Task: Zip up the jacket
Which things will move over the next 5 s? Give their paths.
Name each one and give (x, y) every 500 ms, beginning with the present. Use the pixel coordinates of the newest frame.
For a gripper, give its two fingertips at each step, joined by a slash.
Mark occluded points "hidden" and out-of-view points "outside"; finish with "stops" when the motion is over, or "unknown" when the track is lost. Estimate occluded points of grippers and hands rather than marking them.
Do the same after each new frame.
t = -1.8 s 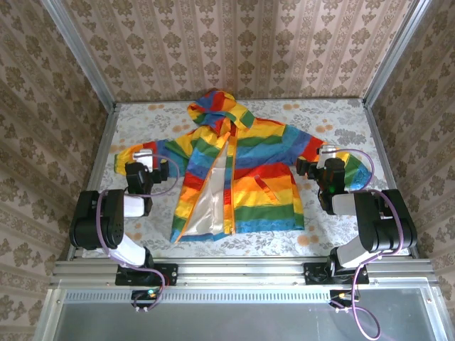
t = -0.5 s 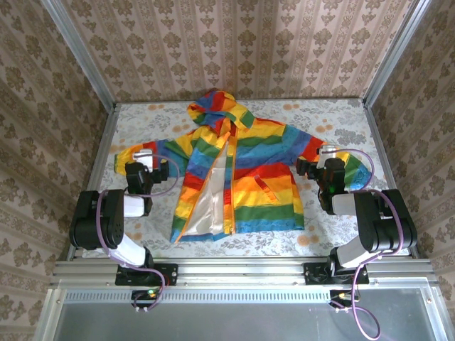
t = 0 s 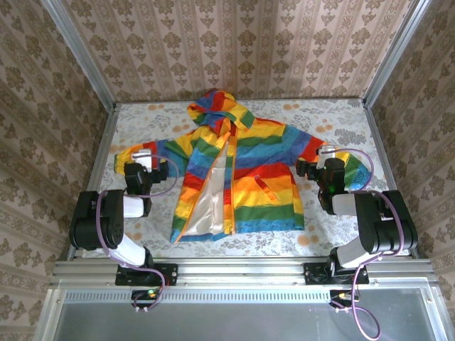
robot's left gripper: (136, 161)/(161, 161) (129, 147)/(151, 145) (156, 191)/(172, 185) (167, 234)/(185, 228) (161, 241)/(179, 238) (178, 236)/(178, 236) (200, 222)/(200, 222) (192, 231)/(199, 228) (173, 225)/(187, 224) (174, 234)/(183, 235) (179, 234)/(179, 234)
robot's right gripper: (302, 158)/(326, 158) (299, 145)/(324, 146) (254, 175)/(263, 174) (228, 198)/(232, 197) (230, 196)/(231, 196) (233, 198)/(233, 198) (231, 192)/(236, 192) (221, 194)/(229, 194) (218, 206)/(221, 206) (217, 208)/(220, 208) (216, 213)/(218, 212)

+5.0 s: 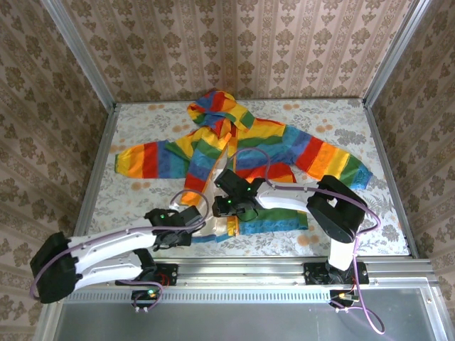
robot's left gripper: (179, 235)/(179, 235) (180, 230)/(184, 230) (178, 240)/(178, 240) (192, 226)/(192, 226) (203, 217)/(203, 217) (204, 216)/(204, 216) (203, 215)/(203, 215) (201, 217)/(201, 217) (202, 217)/(202, 217) (204, 214)/(204, 214) (203, 213)/(204, 213)
robot's right gripper: (216, 213)/(218, 212) (212, 206)/(216, 206) (212, 207)/(215, 207) (213, 204)/(217, 205) (208, 203)/(215, 206) (202, 203)/(209, 208) (201, 204)/(209, 209) (203, 203)/(203, 203) (204, 202)/(208, 204) (202, 205)/(209, 209) (202, 207)/(202, 207)

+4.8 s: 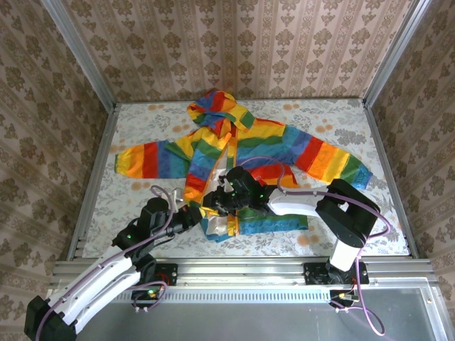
robot's left gripper: (204, 213)/(204, 213) (198, 216)/(204, 213) (198, 210)/(203, 207) (211, 199)/(213, 197) (215, 198)/(219, 196) (216, 199)/(217, 198) (214, 201)/(214, 201) (210, 206)/(210, 206) (209, 211)/(209, 211) stops
robot's right gripper: (201, 207)/(205, 209) (205, 204)/(205, 204) (215, 198)/(215, 198) (220, 190)/(220, 190) (218, 191)/(218, 191) (216, 190)/(216, 190) (219, 190)/(226, 194) (240, 209)/(249, 210) (243, 225)/(253, 225) (239, 230)/(249, 229) (242, 231)/(250, 230)

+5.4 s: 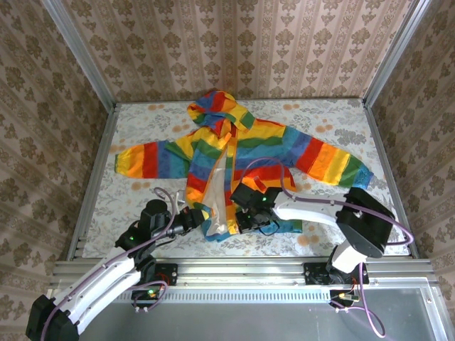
robot's left gripper: (207, 215)/(207, 215) (214, 219)/(214, 219) (227, 225)/(227, 225) (228, 227)/(228, 227) (229, 225)/(229, 225) (221, 215)/(221, 215) (202, 196)/(202, 196) (210, 186)/(210, 186) stops
robot's right gripper: (244, 227)/(244, 227) (245, 224)/(245, 224) (243, 227)/(245, 226) (237, 228)/(242, 226) (239, 229)/(240, 229) (241, 226)/(241, 226) (234, 201)/(234, 201) (228, 191)/(228, 191) (226, 187)/(226, 187) (223, 183)/(223, 183) (223, 184)/(223, 184)

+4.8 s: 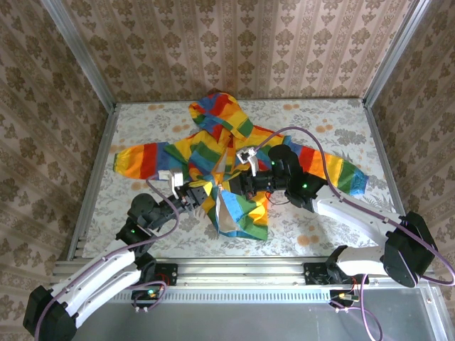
robot's left gripper: (211, 183)/(211, 183) (211, 184)/(211, 185) (212, 187)/(213, 187) (215, 192)/(215, 192) (215, 194)/(215, 194) (215, 192)/(216, 192) (215, 192)/(216, 192) (215, 192)/(215, 193) (212, 202)/(212, 202) (206, 224)/(206, 224) (206, 225)/(206, 225)
robot's right gripper: (224, 184)/(224, 184) (223, 183)/(223, 183) (224, 182)/(224, 182) (224, 184)/(224, 184) (225, 187)/(225, 187) (224, 186)/(224, 186) (224, 185)/(224, 185) (222, 186)/(222, 186) (220, 194)/(220, 194) (222, 205)/(227, 202) (228, 214)/(234, 206)

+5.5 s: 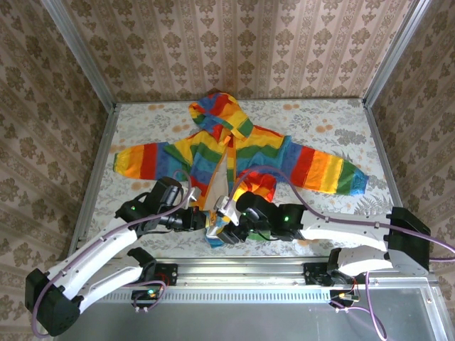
robot's right gripper: (218, 232)/(224, 220) (213, 231)/(218, 220) (219, 226)/(220, 223) (218, 226)/(220, 221) (218, 222)/(219, 219) (216, 218)/(216, 218) (217, 213)/(217, 213) (216, 223)/(219, 217) (213, 228)/(214, 219) (211, 225)/(211, 225) (212, 223)/(212, 223)

